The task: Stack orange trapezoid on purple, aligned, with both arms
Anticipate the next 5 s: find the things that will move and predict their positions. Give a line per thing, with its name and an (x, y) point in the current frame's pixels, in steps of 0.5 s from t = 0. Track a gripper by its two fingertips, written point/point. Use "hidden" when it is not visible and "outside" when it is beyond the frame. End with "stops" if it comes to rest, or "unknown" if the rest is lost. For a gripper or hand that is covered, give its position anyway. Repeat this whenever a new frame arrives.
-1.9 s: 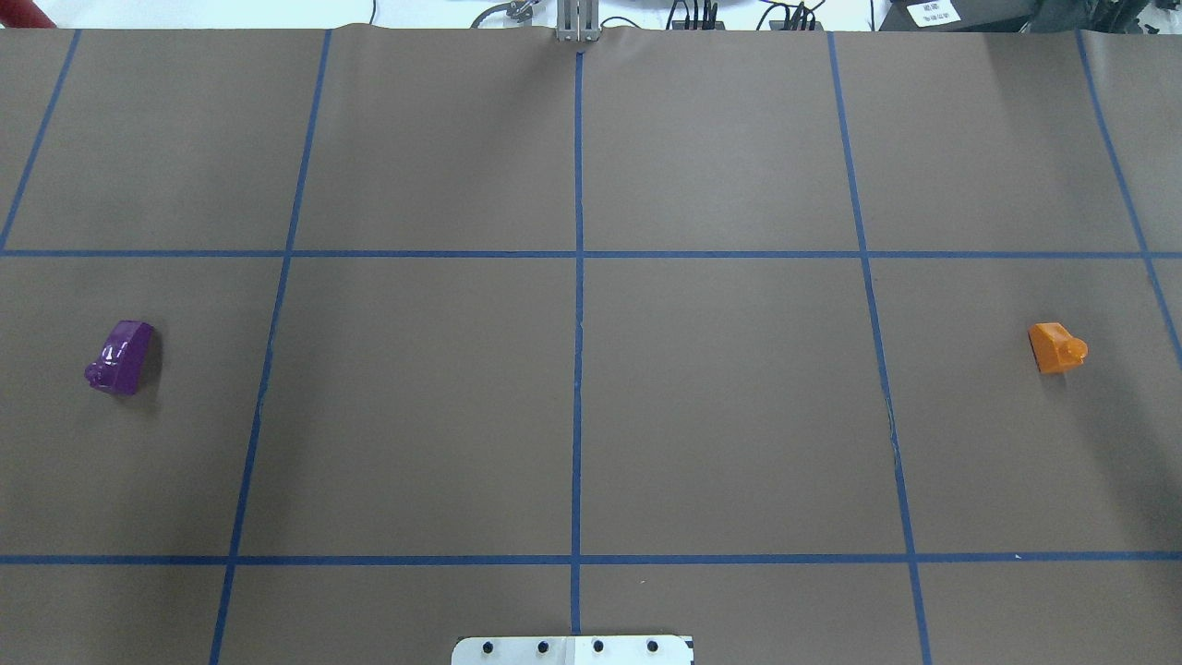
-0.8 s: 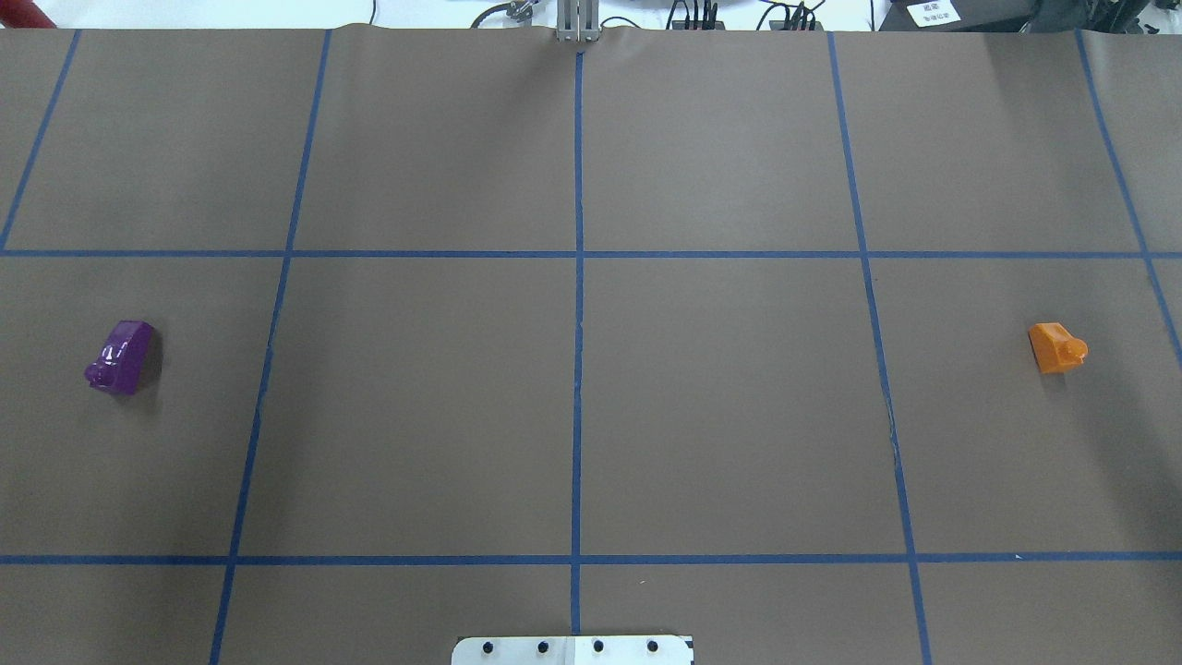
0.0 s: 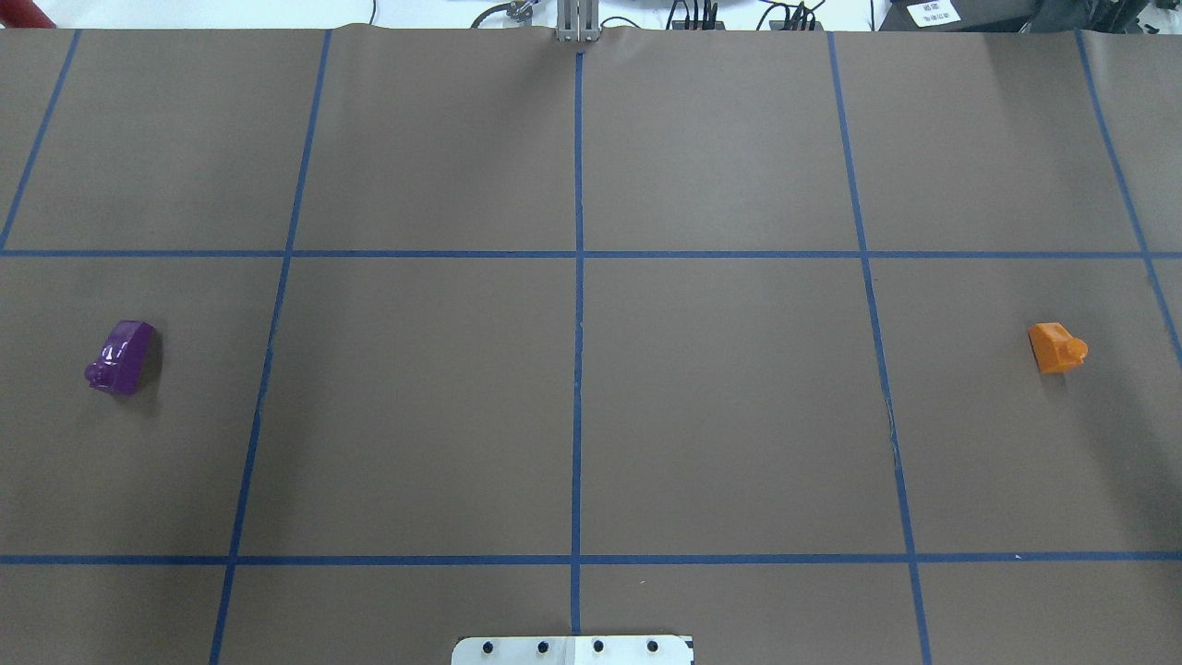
purple trapezoid block: (122, 357) (122, 357) (122, 357) (122, 357) (130, 352) (166, 334) (264, 336) (472, 367) (562, 366) (580, 363) (581, 365)
robot's left gripper: outside outside outside/(17, 355) (53, 379)/(122, 384) (87, 382)/(148, 388) (120, 382)/(144, 384) (248, 357)/(273, 358) (462, 401)/(489, 402) (566, 393)/(593, 393) stops

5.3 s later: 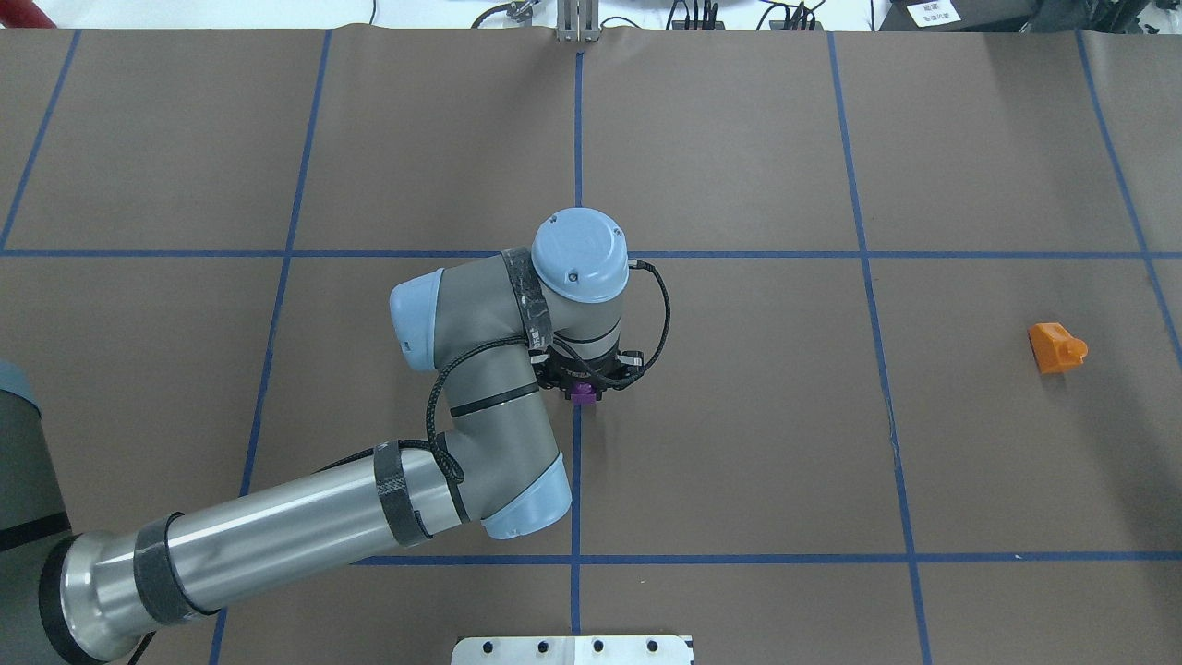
orange trapezoid block: (1056, 347) (1056, 347) (1056, 347) (1056, 347) (1056, 347) (1056, 347) (1050, 349) (1036, 346) (1018, 335) (950, 320) (785, 306)
robot's left gripper: (572, 394)/(597, 394) (568, 390)/(598, 391) (547, 359)/(618, 358) (545, 357)/(618, 356) (546, 358)/(618, 356) (546, 358)/(618, 355) (545, 357)/(618, 354) (539, 361)/(611, 357) (538, 360)/(610, 357) (483, 372)/(556, 370) (388, 375)/(461, 379)
robot's right gripper: outside outside outside (1087, 349)/(1152, 345) (1049, 348)/(1110, 341) (1037, 364)/(1097, 356) (1020, 353)/(1059, 348) (1011, 344)/(1034, 342) (1015, 345)/(1039, 343) (945, 302)/(969, 300) (755, 300)/(780, 299)

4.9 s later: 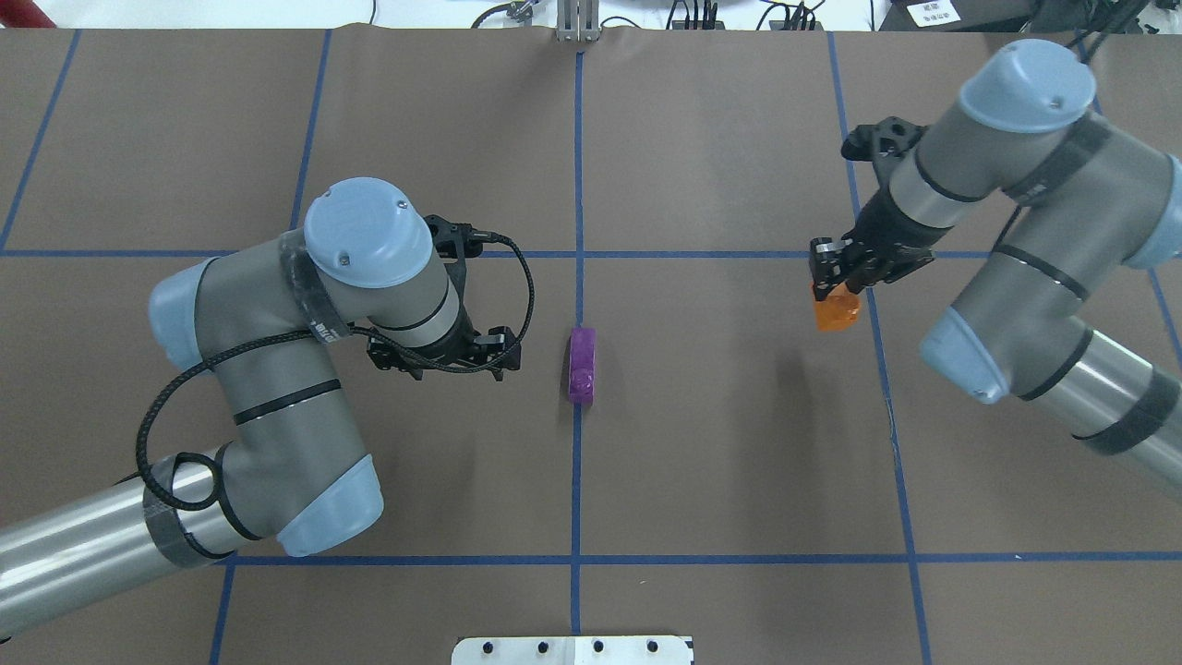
orange trapezoid block: (837, 303) (654, 315) (600, 335) (585, 357) (584, 364) (583, 364) (581, 365) (580, 369) stops
robot's left gripper: (420, 373)/(493, 375) (320, 381)/(394, 391) (302, 385)/(376, 395) stops
robot's right gripper: (810, 296)/(835, 295) (635, 307)/(662, 308) (578, 332)/(605, 332) (571, 351)/(599, 350) (570, 358)/(598, 357) (569, 358)/(596, 357) (568, 358)/(595, 357) (566, 363)/(593, 362) (566, 368)/(593, 367) (558, 368)/(598, 366) (554, 353)/(626, 351)

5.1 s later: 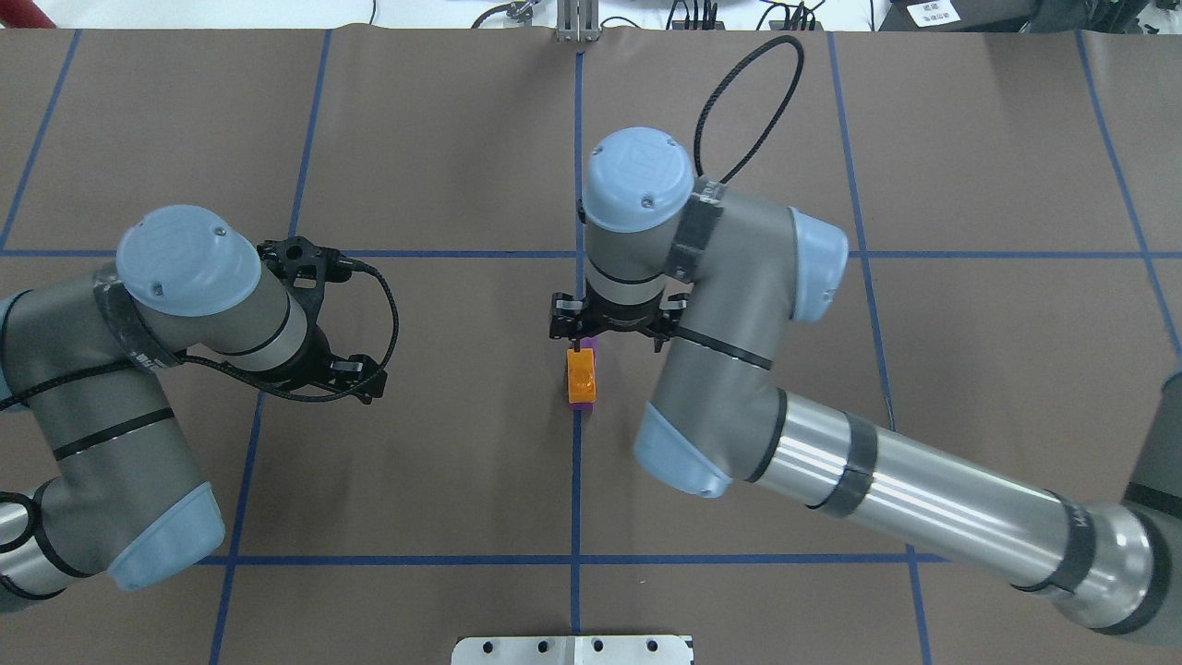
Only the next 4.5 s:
robot's left gripper: (294, 387)/(367, 397) (219, 363)/(293, 378) (51, 304)/(124, 327) outside outside outside outside outside outside outside
robot's right gripper: (581, 347)/(654, 346) (774, 318)/(848, 315) (973, 283)/(1045, 272) (1173, 287)/outside outside stops

